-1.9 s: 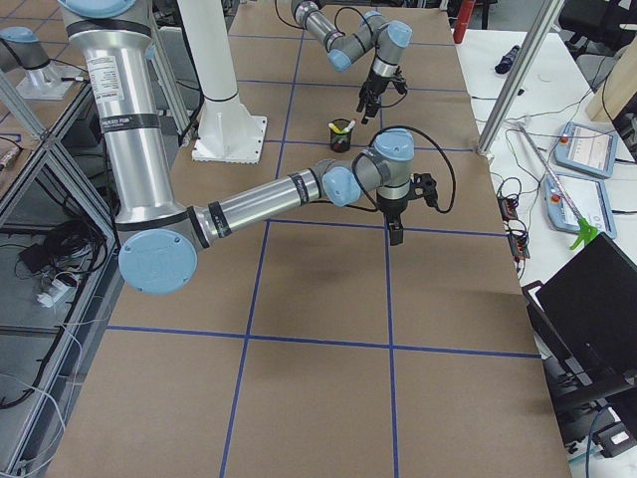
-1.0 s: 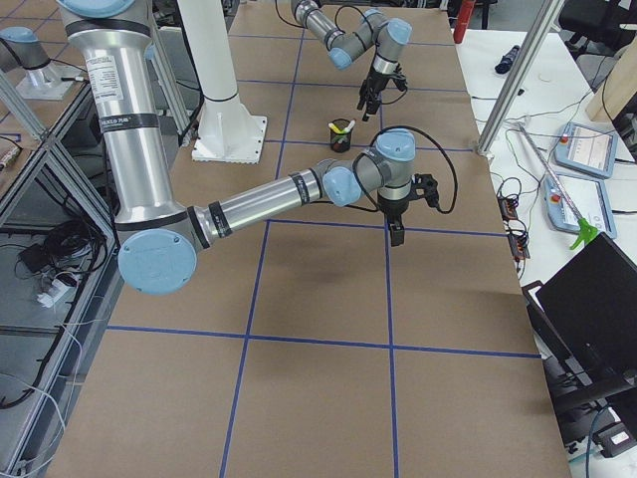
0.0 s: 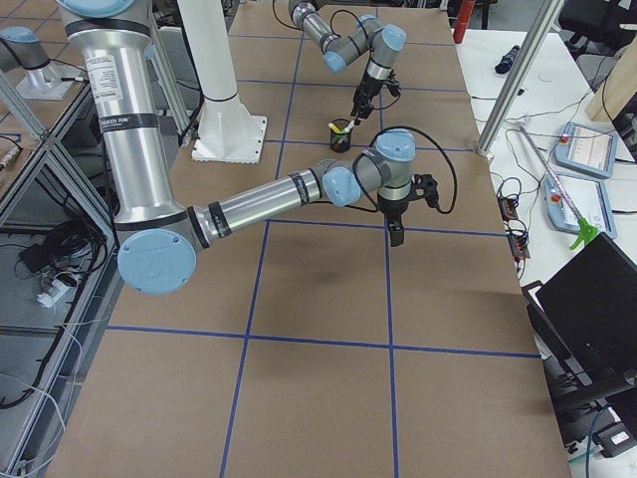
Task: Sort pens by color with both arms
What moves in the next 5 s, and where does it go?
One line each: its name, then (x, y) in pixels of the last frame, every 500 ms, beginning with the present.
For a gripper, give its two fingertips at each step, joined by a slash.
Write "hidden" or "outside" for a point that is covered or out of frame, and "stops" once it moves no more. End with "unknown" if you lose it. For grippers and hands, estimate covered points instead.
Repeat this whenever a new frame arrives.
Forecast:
white marker with red cap: (344, 134) (344, 134) (344, 134) (344, 134) (345, 134) (347, 129) (357, 108) (379, 105) (399, 110) (409, 121) (418, 132)
robot's left gripper: (352, 116)/(356, 124) (350, 119)/(352, 126) (350, 120)/(352, 125) (351, 120)/(353, 125) (352, 121)/(353, 124) (356, 115)/(357, 117) (363, 89)/(364, 91) (384, 79)/(385, 80) (401, 96)/(402, 98) (413, 111)/(414, 113) (414, 120)/(415, 122)

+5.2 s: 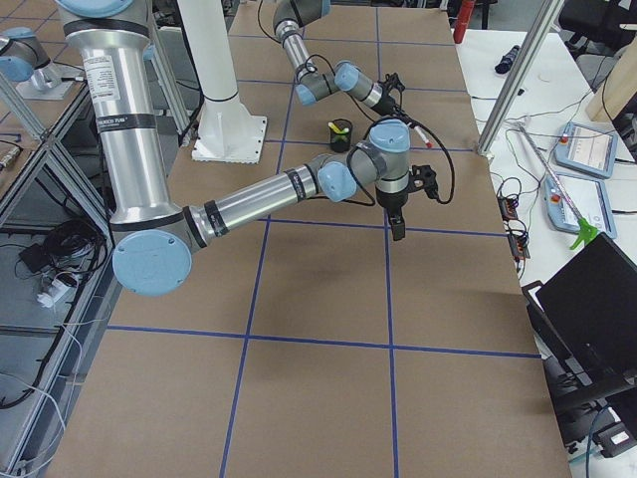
white marker with red cap: (421, 135) (420, 139) (418, 143) (415, 148) (407, 158) hidden hidden hidden (403, 164) stops
robot's left gripper: (414, 123)/(415, 126) (415, 128)/(416, 130) (412, 132)/(413, 134) (410, 134)/(411, 136) (407, 135)/(408, 138) (402, 132)/(405, 142) (406, 122)/(409, 130) (413, 97)/(417, 102) (411, 64)/(416, 67) (409, 54)/(414, 57) (408, 54)/(413, 57)
robot's right gripper: (389, 213)/(397, 239) (390, 213)/(397, 239) (390, 214)/(397, 239) (391, 214)/(398, 239) (391, 213)/(398, 239) (391, 213)/(398, 239) (397, 204)/(402, 230) (402, 176)/(400, 201) (372, 142)/(368, 164) (351, 127)/(349, 148) (348, 120)/(347, 139)

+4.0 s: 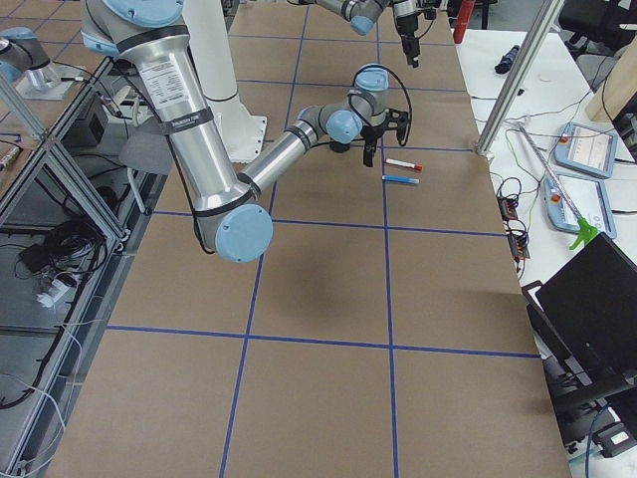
robot's left gripper: (411, 66)/(416, 69) (409, 55)/(414, 57) stops
robot's right gripper: (375, 145)/(371, 167) (351, 127)/(350, 149) (348, 121)/(347, 140) (350, 120)/(349, 136) (348, 125)/(347, 132) (347, 125)/(347, 132) (350, 125)/(349, 133) (350, 125)/(350, 131) (350, 124)/(350, 128) (358, 106)/(358, 110) (381, 96)/(381, 101)

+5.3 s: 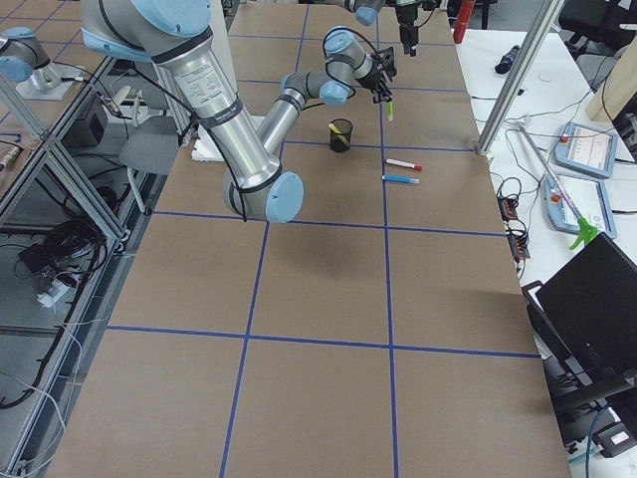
green highlighter: (389, 109) (404, 117) (417, 125) (414, 131) (410, 135) (404, 139) (398, 143) (395, 147) (392, 152) stops
robot's left gripper: (407, 54)/(413, 57) (407, 54)/(413, 56) (407, 54)/(413, 57) (407, 55)/(413, 57) (407, 54)/(413, 57) (407, 54)/(413, 57) (407, 54)/(413, 56) (408, 54)/(414, 57) (402, 58)/(410, 60) (361, 73)/(368, 79) (332, 94)/(338, 102)
robot's right gripper: (390, 97)/(390, 101) (406, 98)/(406, 102) (410, 112)/(410, 114) (406, 118)/(406, 121) (405, 121)/(405, 124) (406, 126)/(406, 128) (405, 126)/(404, 130) (400, 110)/(400, 119) (402, 97)/(403, 110) (403, 114)/(402, 135) (396, 149)/(392, 172)

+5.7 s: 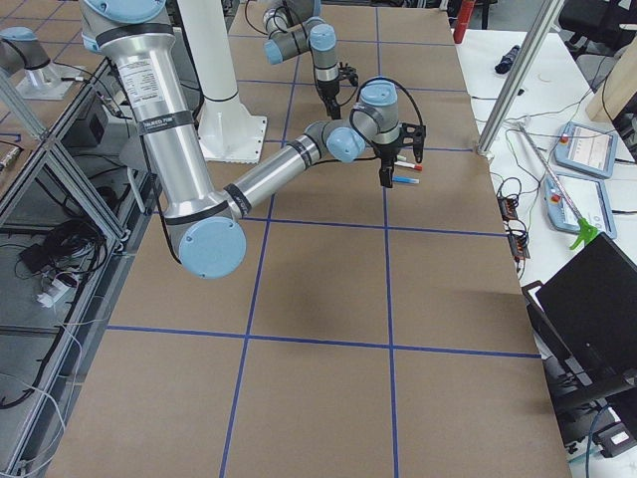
yellow highlighter: hidden hidden hidden hidden hidden hidden hidden (404, 126) (404, 132) (404, 137) (405, 140)
robot's left gripper: (331, 115)/(336, 126) (330, 119)/(334, 129) (330, 123)/(333, 128) (331, 124)/(332, 126) (335, 104)/(336, 106) (353, 85)/(355, 87) (386, 106)/(388, 108) (401, 120)/(402, 122) (397, 129)/(398, 131) (394, 129)/(396, 134) (396, 118)/(400, 127)

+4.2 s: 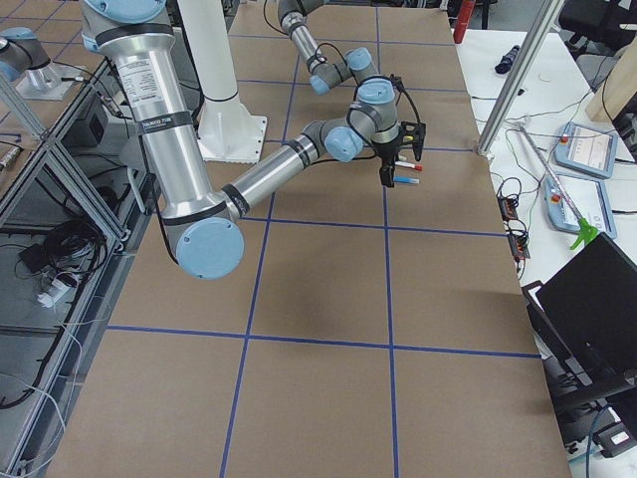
robot's left gripper: (395, 130)/(396, 132) (393, 125)/(396, 134) (400, 103)/(403, 112) (399, 52)/(398, 65) (392, 16)/(389, 28) outside/(376, 8) outside/(368, 6) stops
robot's right gripper: (395, 162)/(391, 186) (396, 161)/(391, 184) (398, 160)/(394, 184) (401, 169)/(397, 193) (403, 198)/(404, 222) (402, 233)/(404, 261) (391, 244)/(392, 273) (381, 245)/(383, 275) stops

